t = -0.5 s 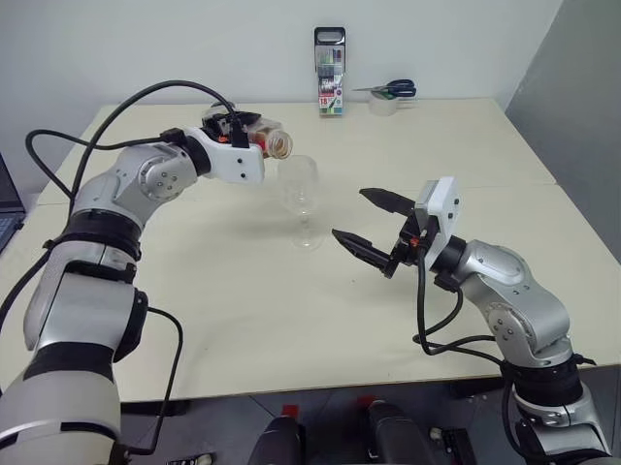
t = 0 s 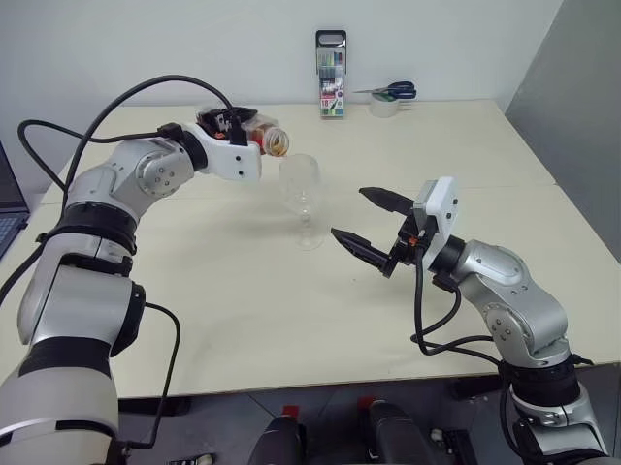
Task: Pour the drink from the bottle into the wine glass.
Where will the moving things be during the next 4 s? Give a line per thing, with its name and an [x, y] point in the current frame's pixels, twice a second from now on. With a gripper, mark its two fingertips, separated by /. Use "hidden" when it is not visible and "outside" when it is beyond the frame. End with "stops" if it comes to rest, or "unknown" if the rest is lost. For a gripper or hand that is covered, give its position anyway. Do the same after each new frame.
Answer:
clear plastic drink bottle with red label: [240, 127] [240, 121] [240, 115] [240, 106] [240, 103] [233, 115] [194, 139] [190, 192] [191, 215]
left gripper: [257, 112]/[244, 139] [259, 107]/[244, 133] [260, 101]/[244, 127] [261, 92]/[244, 118] [259, 87]/[244, 113] [249, 99]/[234, 123] [211, 131]/[182, 138] [206, 183]/[173, 188] [207, 204]/[174, 210]
right gripper: [358, 190]/[331, 229] [358, 190]/[330, 229] [358, 190]/[330, 229] [358, 190]/[330, 229] [358, 190]/[330, 229] [357, 193]/[331, 233] [354, 210]/[334, 257] [353, 225]/[336, 275] [352, 229]/[335, 277]

